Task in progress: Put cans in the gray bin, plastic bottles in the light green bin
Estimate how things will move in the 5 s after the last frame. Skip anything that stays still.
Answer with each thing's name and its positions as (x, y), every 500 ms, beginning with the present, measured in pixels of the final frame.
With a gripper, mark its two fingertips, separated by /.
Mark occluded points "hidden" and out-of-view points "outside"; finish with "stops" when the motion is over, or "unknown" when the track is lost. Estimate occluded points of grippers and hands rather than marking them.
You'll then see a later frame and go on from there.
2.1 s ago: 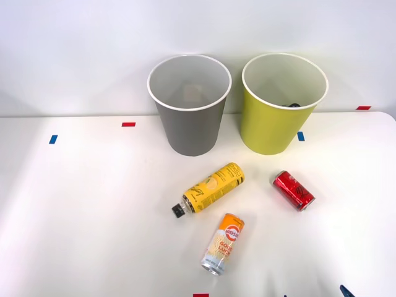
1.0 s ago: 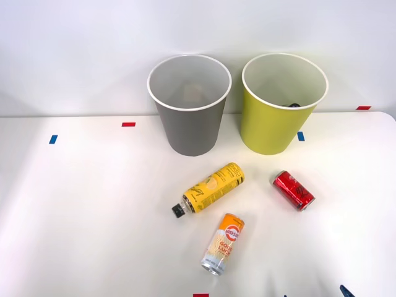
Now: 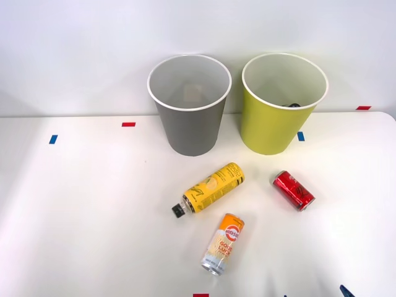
robot's right gripper: outside/(340, 290) outside/(340, 290) outside/(340, 290) outside/(340, 290) (291, 296)/(342, 288) (290, 274)/(339, 263) (280, 230)/(327, 215) (272, 208)/(315, 193) (269, 195)/(309, 181) (273, 190)/(310, 174) (277, 190)/(312, 175)

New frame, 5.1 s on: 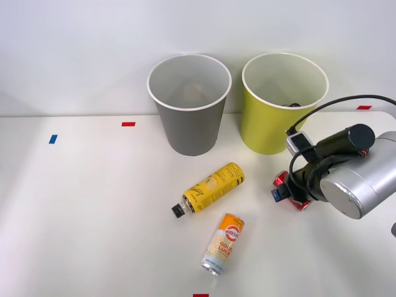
red soda can: (294, 191) (294, 191) (294, 191) (294, 191) (294, 191) (292, 191) (286, 191) (276, 183) (263, 141) (251, 103) (208, 71)
robot's right gripper: (278, 192)/(313, 176) (276, 194)/(310, 179) (273, 193)/(305, 178) (269, 192)/(302, 177) (269, 193)/(301, 177) (280, 187)/(289, 182) (278, 182)/(279, 182) (264, 172)/(265, 171) (253, 126)/(254, 125) (246, 84)/(247, 84) (200, 54)/(201, 54)

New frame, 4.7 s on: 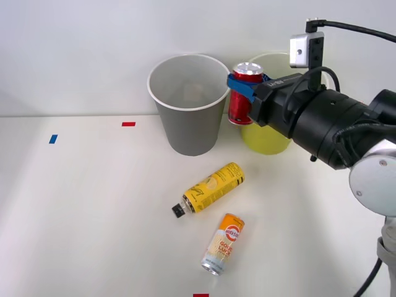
red soda can: (245, 93) (192, 61) (173, 55) (172, 50) hidden hidden hidden hidden hidden hidden hidden
robot's right gripper: (237, 75)/(238, 74) (185, 43)/(186, 43) (165, 39)/(166, 39) (159, 35)/(174, 32) (150, 40)/(189, 30) (175, 34)/(219, 20) (234, 73)/(281, 60) (277, 133)/(326, 126) (294, 169)/(343, 168) (304, 193)/(353, 198) (299, 189)/(347, 193)

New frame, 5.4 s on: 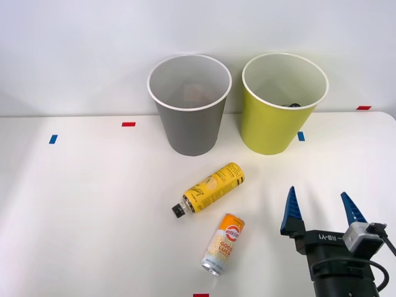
robot's right gripper: (295, 189)/(342, 195) (294, 200)/(341, 205) (283, 223)/(331, 222) (282, 257)/(333, 252) (273, 289)/(324, 285) (270, 292)/(321, 287) stops

